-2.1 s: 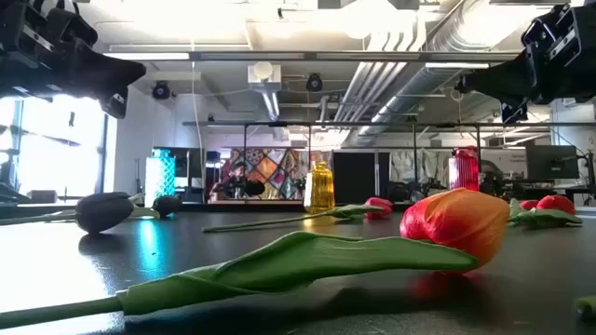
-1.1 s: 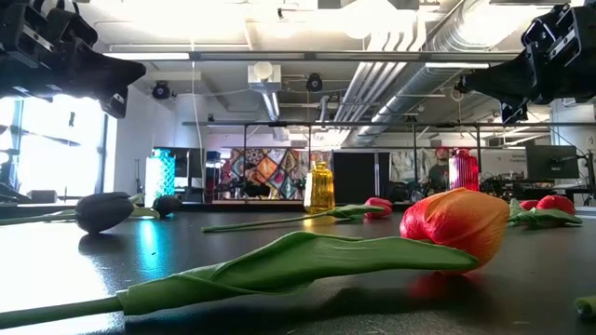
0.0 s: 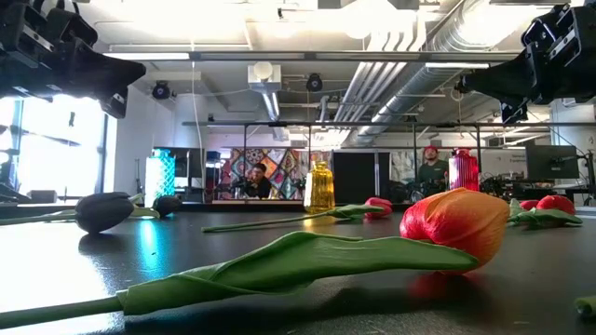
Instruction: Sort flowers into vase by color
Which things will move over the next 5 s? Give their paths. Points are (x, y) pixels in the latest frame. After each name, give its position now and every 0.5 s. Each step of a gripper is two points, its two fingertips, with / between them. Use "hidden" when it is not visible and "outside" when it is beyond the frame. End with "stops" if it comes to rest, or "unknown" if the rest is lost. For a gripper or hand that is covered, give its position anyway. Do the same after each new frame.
robot's left gripper: (146, 72)/(146, 72) (146, 56)/(146, 56) (158, 69)/(158, 69) (160, 72)/(160, 72) (159, 74)/(159, 74) (159, 79)/(159, 79) (170, 110)/(170, 110) (195, 73)/(195, 73) (218, 68)/(222, 59) (236, 71)/(240, 60) (245, 110)/(251, 101)
robot's right gripper: (463, 83)/(463, 83) (463, 83)/(463, 83) (463, 84)/(463, 84) (460, 86)/(460, 86) (461, 62)/(461, 62) (460, 82)/(460, 82) (455, 92)/(457, 112) (440, 72)/(443, 97) (402, 72)/(412, 94) (386, 85)/(401, 97) (417, 120)/(436, 127)

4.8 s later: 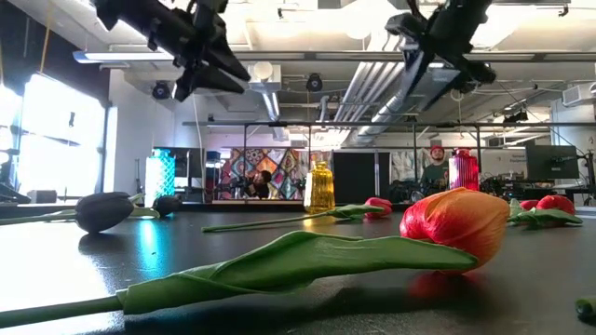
red tulip: (326, 214) (326, 214) (327, 214) (327, 215) (332, 202) (343, 170) (354, 139) (380, 64) (381, 60) (426, 58) (451, 42)
robot's left gripper: (245, 93)/(251, 83) (246, 122)/(253, 113) (289, 157)/(297, 150) (327, 193)/(335, 190) (323, 220)/(328, 220) (325, 213)/(325, 213) (358, 136)/(358, 136) (383, 64)/(383, 64) (384, 62)/(384, 58) (371, 96)/(376, 82) (370, 99)/(375, 86)
robot's right gripper: (404, 103)/(421, 112) (413, 135)/(433, 142) (415, 104)/(433, 115) (448, 119)/(466, 125) (444, 171)/(464, 179) (433, 147)/(453, 159) (414, 85)/(429, 102) (380, 32)/(389, 52) (384, 49)/(385, 50) (427, 62)/(427, 62) (453, 32)/(453, 32)

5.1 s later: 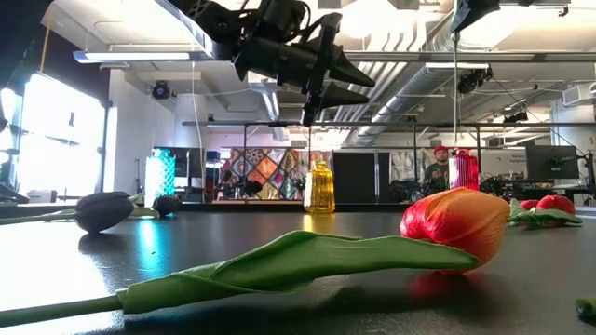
red tulip: (456, 39) (460, 47) (456, 47) (454, 53) (454, 61) (459, 77) (464, 93) (467, 104) stops
robot's left gripper: (369, 100)/(375, 87) (366, 103)/(372, 92) (357, 120)/(365, 111) (356, 130)/(364, 121) (356, 132)/(364, 123) (349, 140)/(357, 131) (348, 140)/(355, 132) (332, 158)/(339, 151) (334, 150)/(340, 144) (359, 129)/(364, 120) (360, 129)/(367, 118)
robot's right gripper: (455, 30)/(455, 30) (459, 42)/(459, 42) (455, 38)/(455, 38) (449, 48)/(449, 48) (455, 55)/(455, 55) (459, 69)/(466, 68) (450, 67)/(470, 67) (438, 48)/(457, 52) (444, 10)/(461, 20) outside/(462, 9) (453, 5)/(473, 17)

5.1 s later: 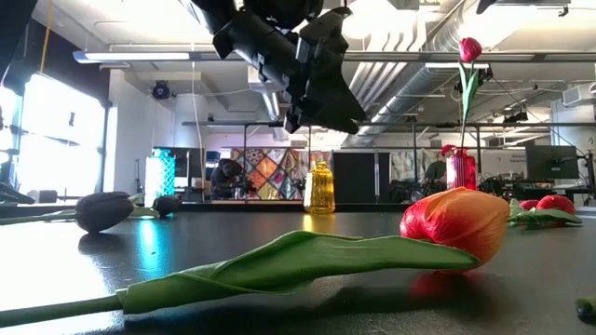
red tulip: (589, 304) (589, 304) (589, 304) (589, 304) (589, 304) (586, 303) hidden (527, 59) (409, 42) (380, 33) (364, 34)
orange tulip: (312, 256) (312, 256) (312, 256) (312, 256) (312, 256) (312, 256) (255, 261) (226, 262) (225, 262) (219, 262) (219, 262)
robot's left gripper: (357, 131)/(364, 121) (315, 164)/(318, 158) (315, 163)/(316, 159) (306, 168)/(307, 164) (312, 164)/(314, 162) (315, 163)/(317, 160) (345, 141)/(346, 139) (363, 70)/(361, 58) (356, 82)/(352, 75) (351, 87)/(351, 87) (350, 93)/(350, 93)
robot's right gripper: outside/(479, 12) (521, 31)/(567, 46) outside outside outside outside outside outside (464, 2)/(464, 2) (433, 1)/(436, 7) outside/(409, 5)

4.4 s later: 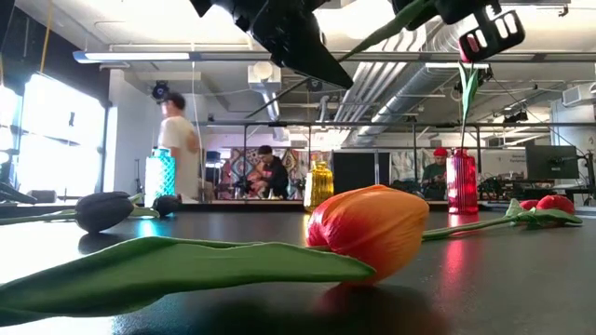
red tulip: (384, 33) (367, 34) (350, 35) (337, 18) (328, 7) (322, 8) (332, 9) (341, 61) (328, 86) (326, 89) (325, 92)
robot's left gripper: (352, 86)/(351, 85) (347, 95)/(347, 95) (362, 53)/(362, 53) (365, 17)/(365, 17) outside outside (372, 10)/(372, 6) (356, 60)/(359, 42) (341, 80)/(343, 66) (331, 96)/(336, 88) (327, 102)/(333, 94)
robot's right gripper: outside outside/(409, 8) outside outside outside outside outside (357, 13)/(357, 13) (366, 28)/(366, 28) (367, 35)/(367, 35) (376, 47)/(376, 47)

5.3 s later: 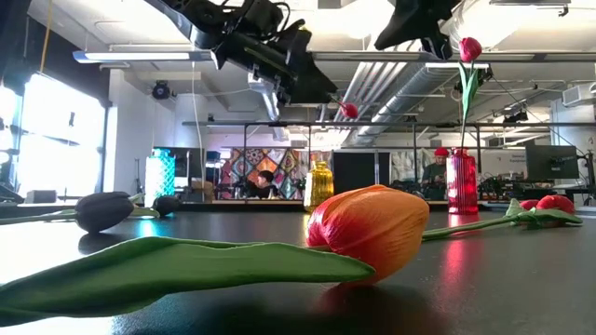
red tulip: (324, 94) (309, 70) hidden hidden hidden hidden hidden hidden (459, 43) (462, 53) (458, 71)
robot's left gripper: (330, 100)/(336, 91) (312, 69)/(317, 57) (316, 69)/(321, 56) outside outside outside (332, 42)/(338, 27) (332, 46)/(339, 31) (332, 48)/(339, 33) (330, 51)/(337, 37) (327, 55)/(335, 41)
robot's right gripper: (376, 50)/(376, 50) (378, 48)/(378, 48) (409, 11)/(409, 11) outside outside outside outside (451, 26)/(451, 26) (456, 30)/(456, 30) (460, 34)/(460, 34) (449, 43)/(455, 44)

